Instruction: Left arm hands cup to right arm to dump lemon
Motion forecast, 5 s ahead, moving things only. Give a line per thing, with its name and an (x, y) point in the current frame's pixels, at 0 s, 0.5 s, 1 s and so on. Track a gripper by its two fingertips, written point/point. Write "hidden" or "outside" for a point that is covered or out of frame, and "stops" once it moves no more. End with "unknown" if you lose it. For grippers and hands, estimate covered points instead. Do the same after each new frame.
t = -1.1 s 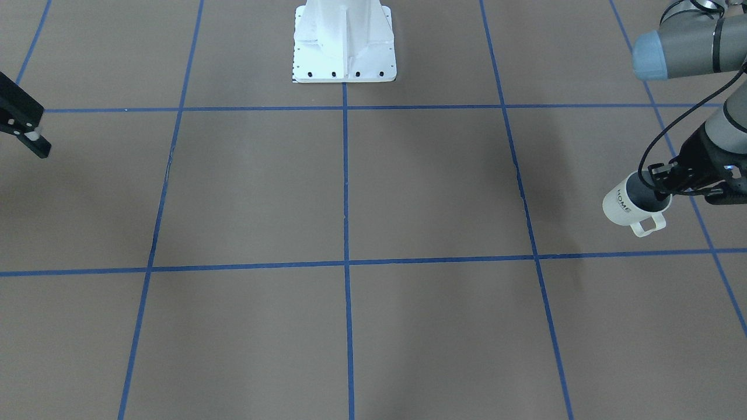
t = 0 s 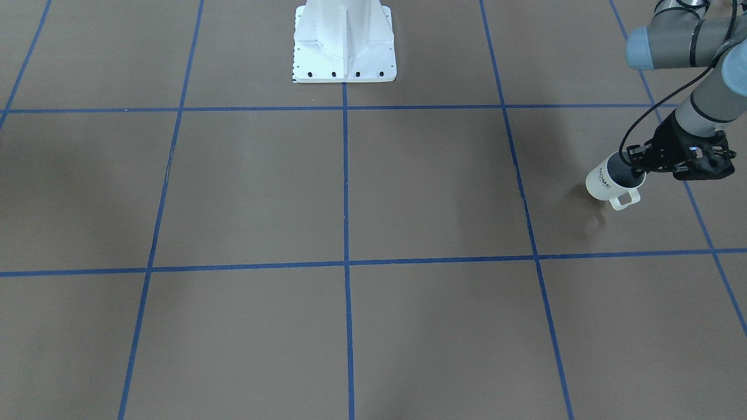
robot's left gripper: (636, 176)/(635, 176) (642, 175)/(629, 175) (660, 171)/(618, 168) (729, 177)/(678, 169) outside outside stops

